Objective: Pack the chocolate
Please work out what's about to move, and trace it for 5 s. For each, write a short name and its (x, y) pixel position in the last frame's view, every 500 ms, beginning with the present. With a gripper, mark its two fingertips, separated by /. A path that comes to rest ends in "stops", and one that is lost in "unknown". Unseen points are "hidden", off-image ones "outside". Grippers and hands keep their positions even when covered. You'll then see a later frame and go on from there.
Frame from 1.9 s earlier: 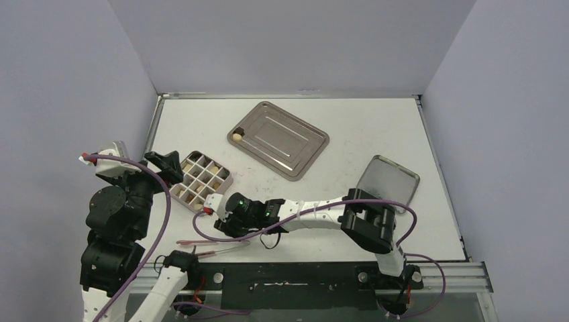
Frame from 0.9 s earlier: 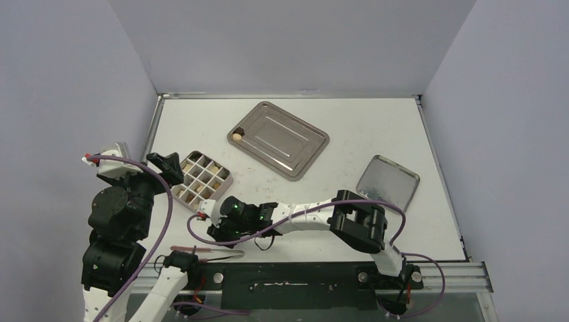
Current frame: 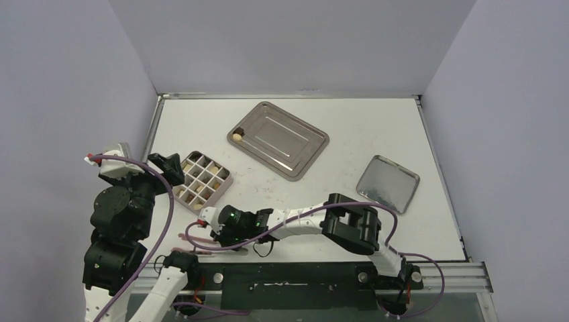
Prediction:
pink-tipped tongs: (212, 245) (245, 228) (276, 211) stops
square tin lid with rabbit picture: (388, 183) (388, 183) (388, 183) (387, 184) (386, 184) (376, 173) (348, 156) (308, 167) (275, 187) (261, 191) (258, 189)
left gripper: (179, 155)/(151, 156) (189, 159)/(165, 157) (199, 163)/(179, 158) (204, 169)/(185, 163) (207, 172)/(188, 166) (217, 175)/(196, 169) (234, 173)/(211, 156) (247, 177)/(230, 149) (251, 191)/(245, 162) (250, 199)/(248, 182) (252, 194)/(251, 188)
right gripper: (222, 248)/(219, 238) (250, 235)/(252, 226) (278, 221)/(287, 213) (332, 203)/(335, 192) (362, 191)/(363, 181) (357, 175)/(359, 169) (337, 159)/(339, 154) (304, 173)/(307, 168) (275, 196)/(278, 190) (259, 202)/(261, 193) (268, 188)/(260, 175)

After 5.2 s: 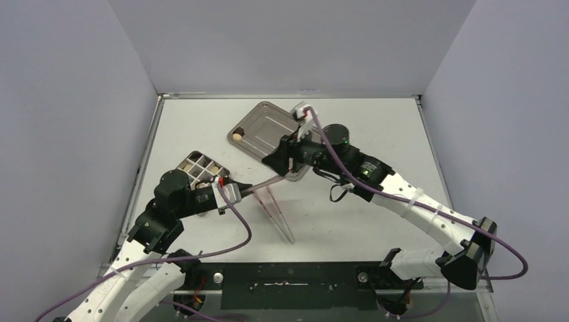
square tin lid with rabbit picture: (258, 186) (242, 145) (244, 132) (255, 130) (257, 132) (251, 135) (222, 145) (192, 163) (188, 161) (189, 172) (194, 176)
left gripper: (254, 189)/(252, 185) (235, 153)/(231, 149) (233, 138)/(230, 135) (240, 135)/(237, 132) (232, 135)/(229, 132) (214, 156)/(211, 133) (202, 141)/(189, 114) (165, 118)/(142, 91) (150, 118)/(118, 93) (156, 123)/(123, 101) (165, 130)/(136, 105)
right gripper: (282, 175)/(262, 160) (291, 156)/(274, 135) (291, 145)/(278, 131) (287, 142)/(279, 133) (284, 139)/(280, 133) (278, 136)/(276, 131) (245, 143)/(242, 139) (210, 162)/(208, 158) (202, 163)/(200, 158) (203, 175)/(201, 171) (211, 182)/(208, 177)

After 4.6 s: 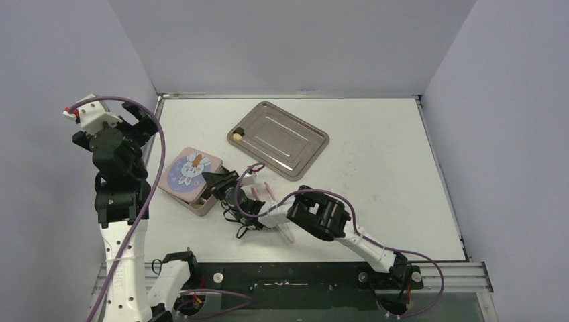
square tin lid with rabbit picture: (190, 174) (196, 177) (200, 179) (201, 179) (201, 180) (199, 180) (198, 181) (200, 181) (203, 181) (201, 181) (197, 181)
left gripper: (157, 125)/(124, 103) (167, 131)/(140, 106) (175, 136)/(154, 110) (181, 142)/(163, 120) (187, 148)/(172, 131) (190, 155)/(174, 138) (193, 158)/(178, 142) (196, 153)/(178, 137) (199, 165)/(185, 156) (195, 162)/(181, 150) (186, 153)/(173, 136)
right gripper: (204, 177)/(202, 173) (213, 183)/(210, 178) (220, 188)/(217, 183) (224, 185)/(220, 179) (227, 182)/(223, 176) (225, 183)/(221, 177) (224, 183)/(221, 179) (222, 178)/(220, 174) (216, 164)/(214, 160) (211, 182)/(209, 179) (195, 196)/(193, 193)

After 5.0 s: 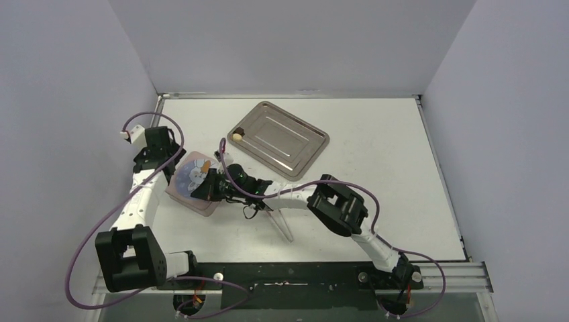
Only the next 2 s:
left gripper: (185, 152)/(172, 135) (190, 150)/(174, 133) (194, 147)/(176, 130) (199, 147)/(182, 131) (214, 136)/(193, 111)
right gripper: (194, 197)/(191, 194) (208, 186)/(205, 183) (222, 175)/(219, 172) (226, 174)/(225, 170) (255, 175)/(249, 166)

